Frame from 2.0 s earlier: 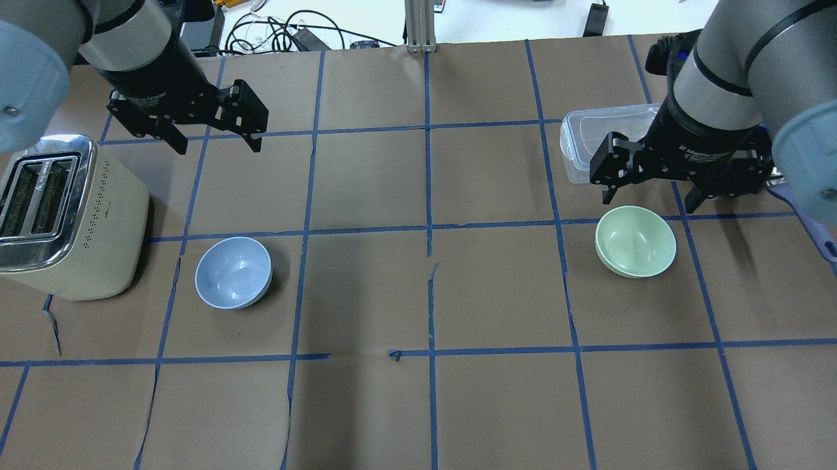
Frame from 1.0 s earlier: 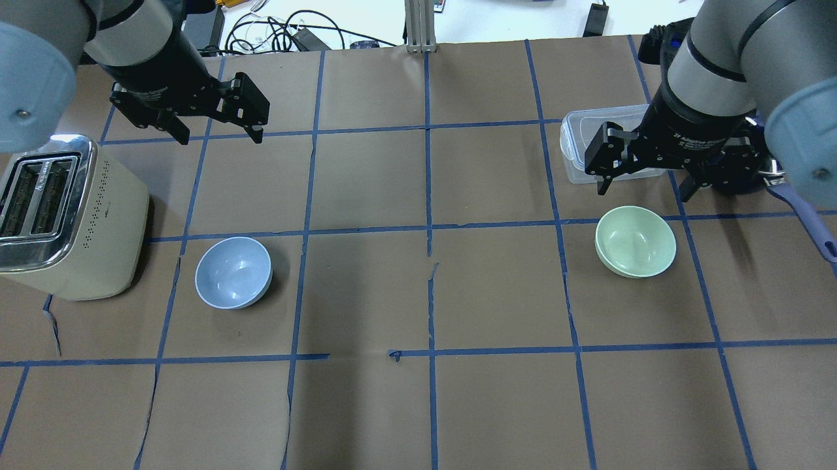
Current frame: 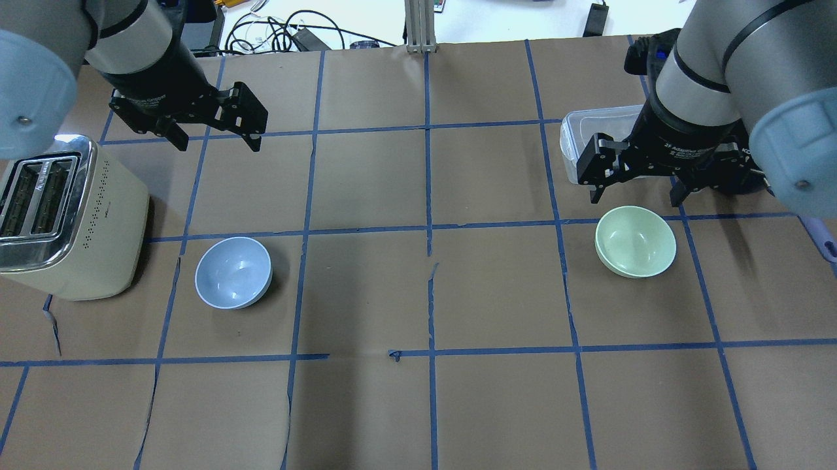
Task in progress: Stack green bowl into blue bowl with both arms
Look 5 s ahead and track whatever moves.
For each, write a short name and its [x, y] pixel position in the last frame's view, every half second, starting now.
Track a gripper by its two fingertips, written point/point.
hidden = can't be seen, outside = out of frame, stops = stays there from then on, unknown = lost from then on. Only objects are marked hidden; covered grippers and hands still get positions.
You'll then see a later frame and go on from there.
blue bowl: [233, 273] [233, 273] [233, 273] [233, 273] [233, 273] [233, 273] [234, 272] [255, 259] [311, 237] [401, 225] [448, 222]
robot's left gripper: [184, 147]/[253, 147] [185, 148]/[253, 148] [172, 148]/[240, 147] [129, 171]/[189, 171] [137, 233]/[187, 228] [173, 266]/[218, 259] [192, 278]/[230, 272] [230, 270]/[233, 269] [282, 249]/[284, 248] [376, 238]/[379, 237] [418, 235]/[421, 234]
robot's right gripper: [595, 197]/[668, 201] [594, 197]/[667, 200] [595, 196]/[668, 200] [596, 197]/[669, 200] [597, 196]/[669, 200] [594, 191]/[660, 195] [581, 204]/[637, 209] [573, 229]/[624, 234] [575, 245]/[623, 251] [586, 253]/[609, 257] [597, 247]/[604, 248]

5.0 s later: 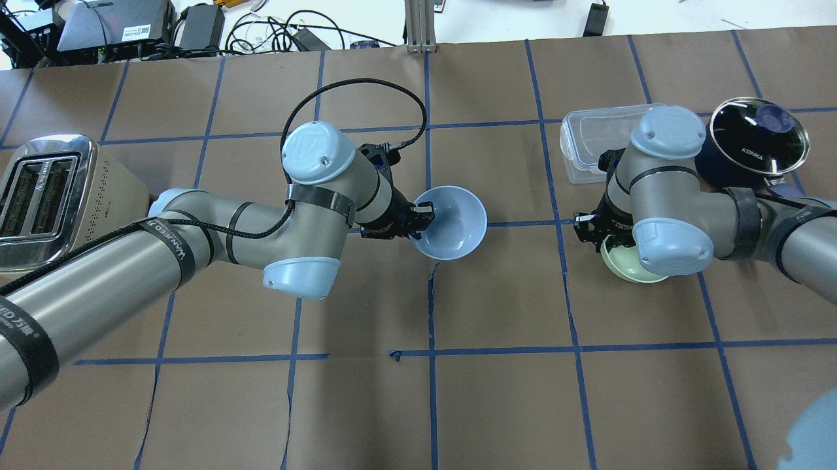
blue bowl: [449, 222] [443, 226] [437, 230] stops
green bowl: [640, 247] [647, 229] [655, 211] [654, 204] [643, 197] [609, 194] [533, 194] [490, 202] [457, 212] [439, 221] [435, 228]
robot's left gripper: [418, 235]/[421, 234] [407, 234]/[410, 233] [405, 237]/[408, 237] [404, 239]/[408, 238] [376, 220]/[415, 211] [300, 170]/[354, 169] [217, 154]/[284, 157] [186, 136]/[254, 136] [182, 138]/[250, 137] [172, 145]/[240, 141] [172, 147]/[239, 143]
robot's right gripper: [596, 249]/[604, 250] [606, 226]/[610, 227] [613, 203]/[616, 204] [611, 197]/[614, 198] [601, 189]/[604, 190] [570, 184]/[574, 185] [496, 179]/[499, 181] [452, 195]/[455, 197] [423, 199]/[425, 200] [413, 207]/[415, 209] [410, 211]/[413, 213]

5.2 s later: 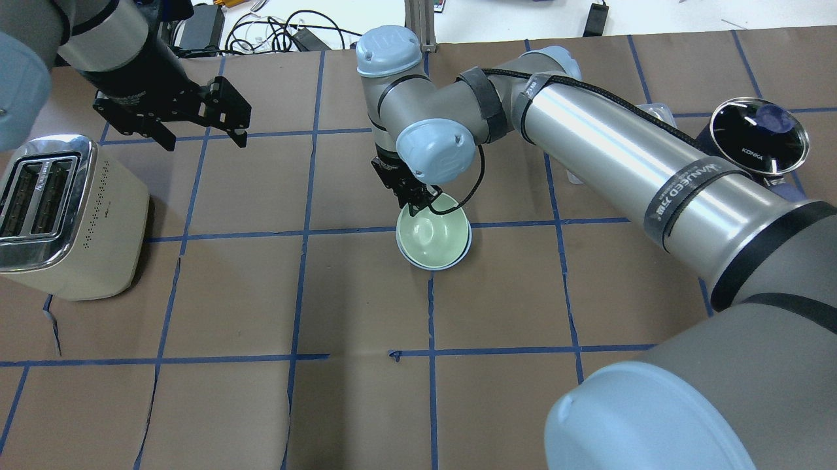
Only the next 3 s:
robot's right gripper: [408, 207]/[414, 212] [395, 176]/[426, 195] [429, 134]/[474, 151] [479, 123]/[537, 130] [546, 140]/[611, 140] [583, 163]/[654, 164] [588, 164]/[660, 165]

